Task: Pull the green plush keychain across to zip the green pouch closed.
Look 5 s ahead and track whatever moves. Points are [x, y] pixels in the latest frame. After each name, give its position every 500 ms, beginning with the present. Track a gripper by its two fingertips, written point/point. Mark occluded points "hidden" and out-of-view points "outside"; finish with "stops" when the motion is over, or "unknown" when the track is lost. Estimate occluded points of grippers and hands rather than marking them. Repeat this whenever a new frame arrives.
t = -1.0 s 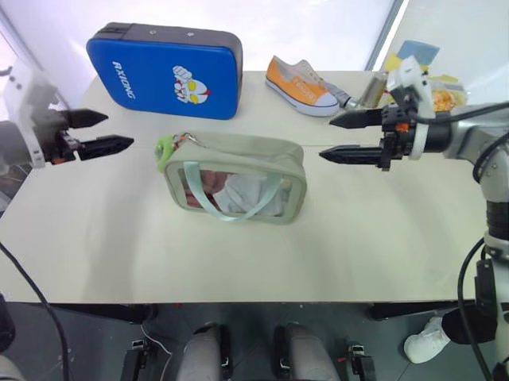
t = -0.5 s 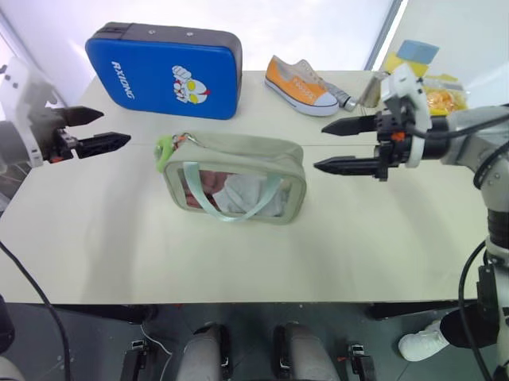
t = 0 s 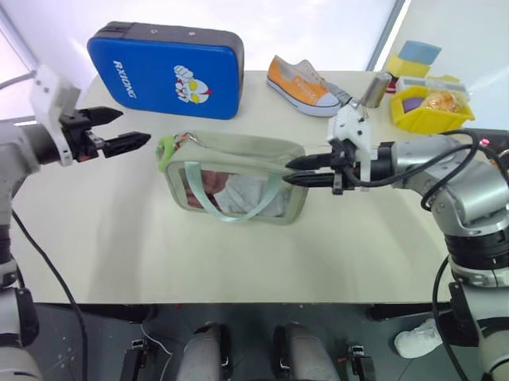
green plush ring keychain: [165, 152] [165, 151] [169, 145] [201, 135] [214, 135] [217, 134] [220, 134] [222, 134] [226, 133] [251, 126] [331, 159]
left gripper: [123, 113]/[151, 137] [146, 135]/[165, 153] [166, 144]/[167, 148] [197, 130]/[198, 134] [196, 135]/[200, 143] [180, 154]/[183, 159] [171, 166]/[173, 169] [172, 167]/[174, 170] [173, 167]/[175, 170] stops
right gripper: [285, 165]/[282, 179] [284, 174]/[280, 182] [280, 172]/[276, 180] [277, 170]/[273, 178] [276, 168]/[272, 175] [276, 165]/[272, 173] [272, 158]/[266, 167] [252, 133]/[242, 146] [240, 120]/[230, 133] [261, 122]/[260, 125] [339, 157]/[338, 160]

